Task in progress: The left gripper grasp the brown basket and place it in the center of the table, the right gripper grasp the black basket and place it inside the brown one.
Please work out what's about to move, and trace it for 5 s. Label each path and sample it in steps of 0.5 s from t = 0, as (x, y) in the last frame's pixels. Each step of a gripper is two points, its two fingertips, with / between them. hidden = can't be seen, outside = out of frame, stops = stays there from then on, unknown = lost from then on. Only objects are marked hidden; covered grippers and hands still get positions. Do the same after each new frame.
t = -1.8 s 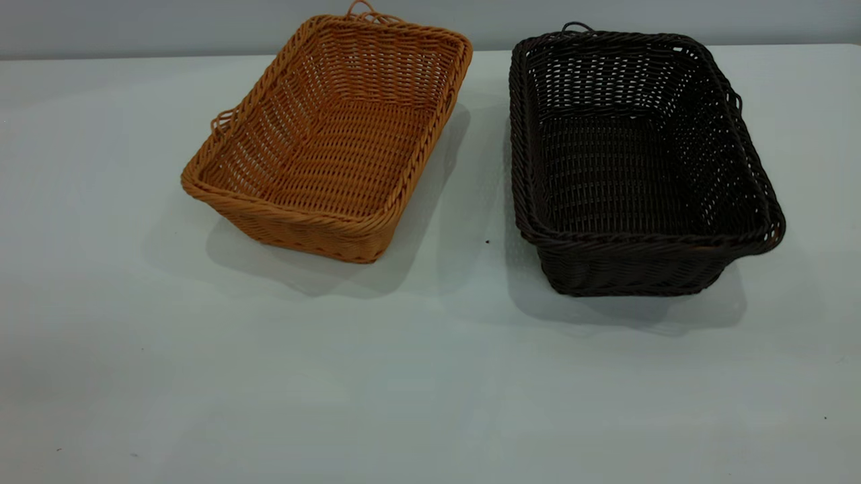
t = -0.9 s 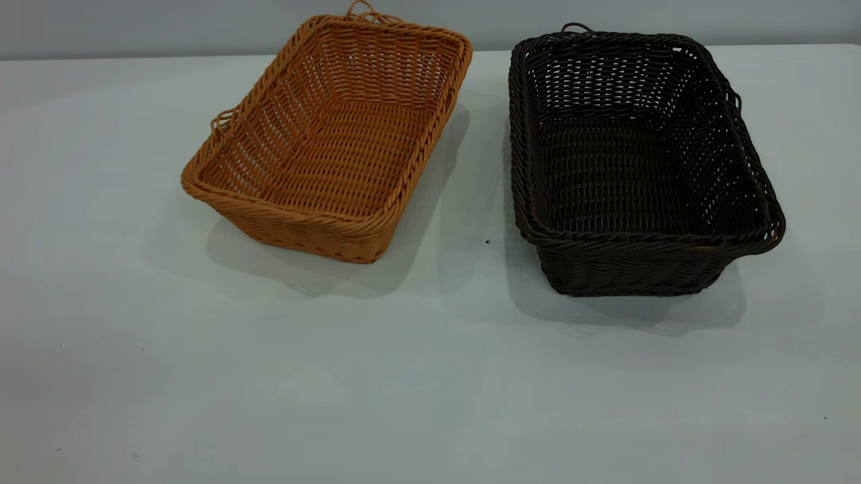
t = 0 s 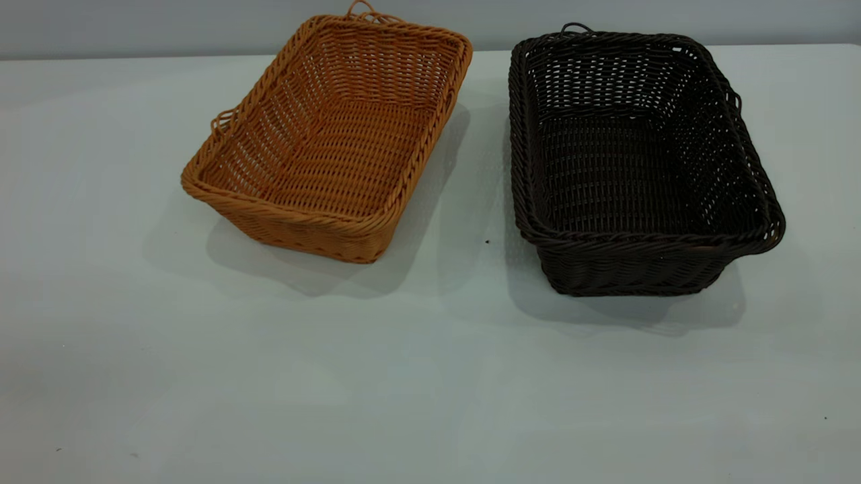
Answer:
brown wicker basket: (331, 141) (331, 141) (331, 141) (331, 141) (331, 141) (333, 140) (325, 113) (294, 36) (292, 32) (290, 29) (319, 90)
black wicker basket: (638, 163) (638, 163) (638, 163) (638, 163) (638, 163) (638, 163) (638, 163) (637, 162) (634, 161) (635, 157) (738, 77)
robot's left gripper: outside outside outside (20, 19)/(81, 31) (172, 69)/(216, 81) (249, 109)/(287, 122) (271, 107)/(277, 108) outside outside outside outside
robot's right gripper: outside outside outside outside outside outside outside (676, 158)/(719, 229) (610, 251)/(647, 309) (631, 250)/(658, 287) (779, 204)/(783, 212)

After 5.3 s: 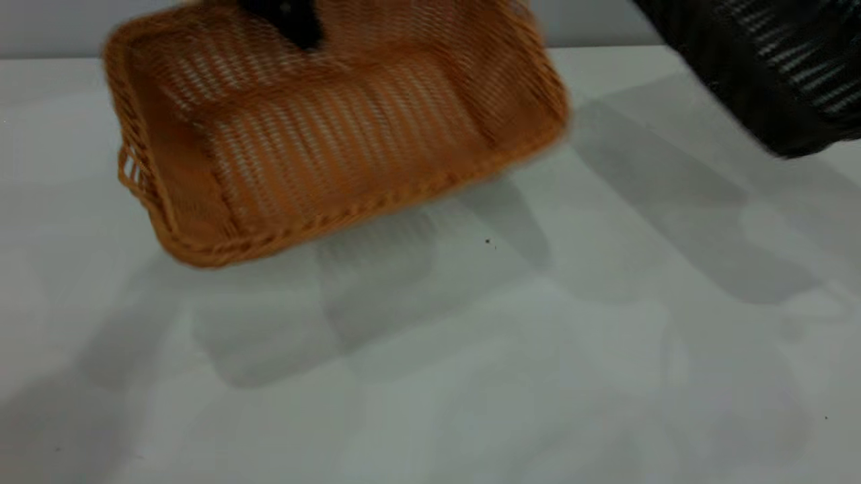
brown wicker basket: (335, 124) (459, 221) stops
black wicker basket: (795, 32) (827, 17) (834, 11) (695, 47) (555, 82) (473, 140) (468, 186) stops
robot's left gripper: (316, 33)/(319, 37) (458, 134)/(458, 140) (478, 118)/(479, 156) outside outside outside outside outside outside outside outside
robot's right gripper: outside outside outside outside (745, 84)/(752, 89) (653, 136)/(660, 140) (624, 112)/(672, 137) outside outside outside outside

